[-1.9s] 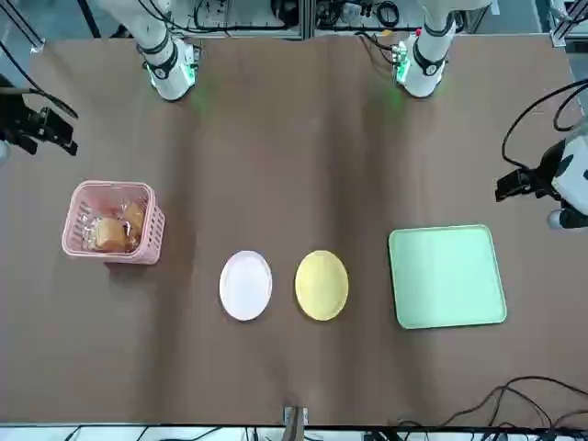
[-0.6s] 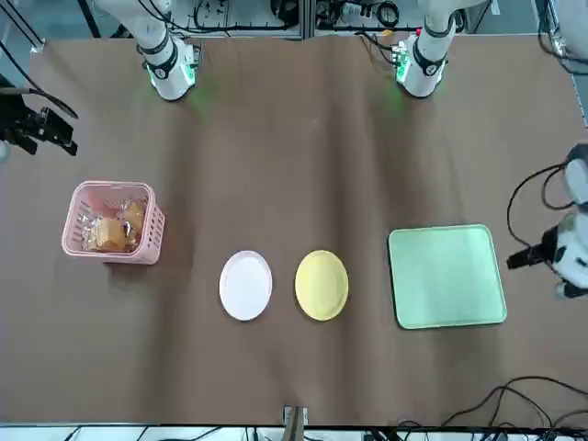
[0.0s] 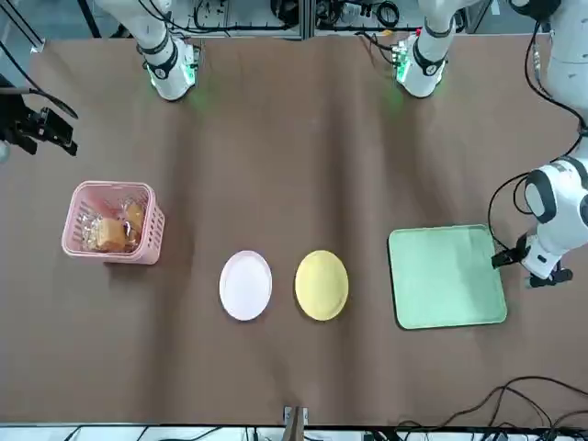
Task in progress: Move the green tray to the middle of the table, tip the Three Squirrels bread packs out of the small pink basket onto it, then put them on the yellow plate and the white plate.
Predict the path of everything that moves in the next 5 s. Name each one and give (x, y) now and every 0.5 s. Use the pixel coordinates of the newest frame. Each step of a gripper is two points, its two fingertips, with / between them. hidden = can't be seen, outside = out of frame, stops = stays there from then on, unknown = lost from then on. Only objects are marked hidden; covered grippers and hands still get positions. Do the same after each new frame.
green tray: (447, 277) (447, 277) (448, 277) (449, 278) (431, 243) (407, 199) (366, 182) (322, 180) (287, 178) stops
right gripper: (494, 267)/(492, 259) (489, 269)/(487, 261) (486, 268)/(484, 262) (491, 266)/(489, 260) (473, 235)/(472, 229) (449, 196)/(449, 191) (407, 178)/(407, 173) (360, 171)/(360, 165) (331, 172)/(330, 165) (366, 212)/(365, 203) (414, 232)/(413, 220)

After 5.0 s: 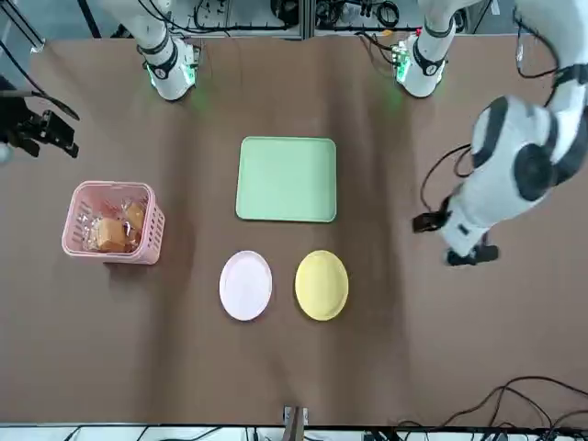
left gripper: (76, 157)/(78, 147) (112, 185)/(113, 171) (141, 202)/(142, 187) (156, 213)/(158, 199) (162, 220)/(163, 207) (162, 220)/(163, 205) (161, 220)/(162, 206) (157, 216)/(158, 201) (157, 217)/(157, 203) stops
right gripper: (414, 232)/(413, 220) (454, 234)/(453, 219) (471, 227)/(471, 210) (470, 223)/(469, 204) (466, 224)/(465, 203) (464, 223)/(463, 202) (463, 223)/(461, 202) (459, 222)/(458, 201) stops

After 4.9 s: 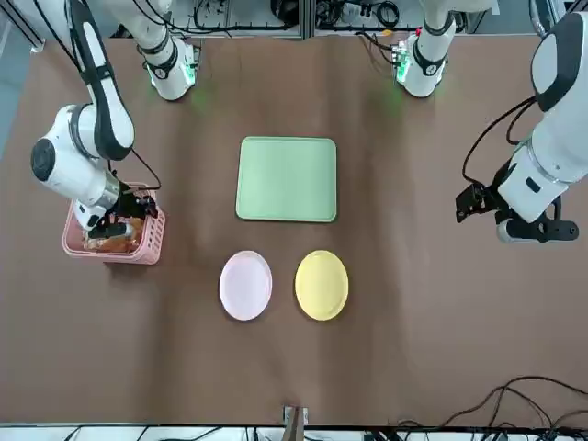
small pink basket: (113, 222) (113, 222) (114, 223) (115, 223) (116, 222) (136, 212) (162, 199) (235, 180) (273, 172) (280, 172) (295, 166)
wrapped bread pack: (109, 234) (109, 234) (109, 234) (110, 234) (111, 234) (128, 224) (149, 213) (218, 192) (257, 180) (265, 180) (278, 176)
wrapped bread pack: (133, 221) (133, 221) (133, 221) (133, 221) (135, 221) (148, 209) (164, 196) (229, 175) (265, 164) (266, 165) hidden
left gripper: (156, 218)/(154, 205) (160, 217)/(159, 204) (163, 219)/(161, 206) (161, 220)/(161, 211) (159, 215)/(160, 209) (171, 198)/(172, 192) (186, 178)/(187, 172) (252, 151)/(253, 145) (288, 143)/(290, 137) (290, 147)/(292, 142) (300, 142)/(301, 138)

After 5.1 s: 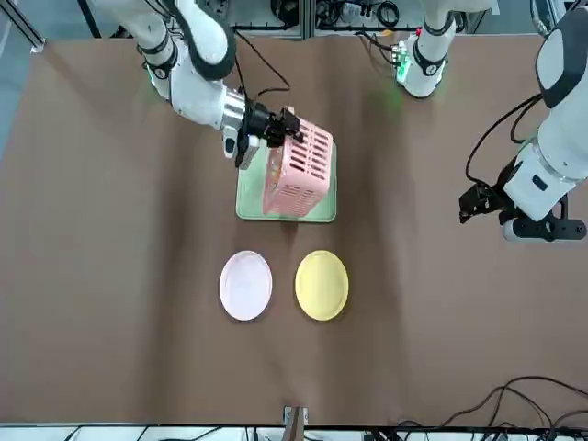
small pink basket: (298, 164) (299, 163) (303, 158) (308, 156) (307, 157) (306, 158) (307, 159) (306, 158) (304, 159) (297, 162) (294, 163)
left gripper: (301, 141)/(303, 137) (300, 139)/(302, 134) (300, 130)/(302, 125) (301, 125)/(303, 121) (299, 127)/(301, 122) (298, 128)/(299, 123) (297, 128)/(298, 123) (295, 129)/(295, 124) (288, 132)/(288, 127) (279, 135)/(279, 131) (275, 135)/(274, 131)

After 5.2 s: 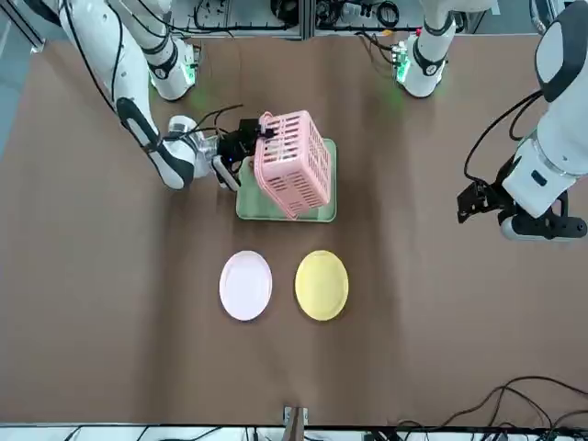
small pink basket: (293, 164) (297, 158) (304, 151) (308, 146) (307, 146) (314, 141) (317, 145) (321, 146) (325, 146) (328, 145) (314, 148)
left gripper: (274, 135)/(273, 130) (279, 128)/(278, 124) (284, 122)/(283, 118) (284, 118)/(283, 114) (282, 118)/(281, 114) (289, 114)/(288, 109) (292, 117)/(291, 112) (295, 118)/(295, 114) (299, 120)/(298, 115) (303, 121)/(302, 116) (291, 120)/(290, 116)
right gripper: (459, 222)/(458, 199) (462, 223)/(461, 200) (464, 224)/(463, 202) (467, 226)/(466, 208) (452, 228)/(450, 212) (448, 232)/(447, 216) (442, 241)/(440, 225) (438, 243)/(436, 227) (436, 242)/(435, 227) (434, 241)/(433, 226) (424, 232)/(422, 218)

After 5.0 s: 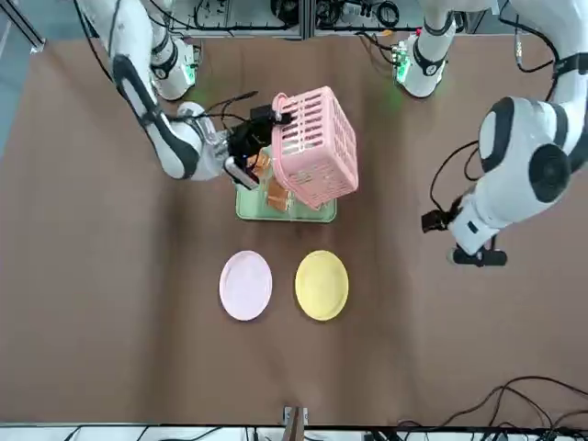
small pink basket: (314, 148) (281, 172) (224, 193) (170, 186) (131, 183) (124, 184) (128, 185) (125, 186) stops
left gripper: (291, 120)/(290, 116) (267, 141)/(267, 135) (219, 164)/(220, 159) (171, 167)/(172, 162) (147, 173)/(148, 167) (150, 176)/(152, 170) (160, 178)/(162, 171) (162, 182)/(163, 174) (163, 187)/(163, 178) (141, 189)/(139, 177) (113, 192)/(109, 175)
right gripper: (424, 232)/(422, 218) (401, 213)/(399, 198) (352, 208)/(350, 191) (313, 206)/(311, 190) (296, 202)/(293, 186) (290, 200)/(287, 185) (288, 200)/(285, 184) (286, 201)/(285, 184) stops

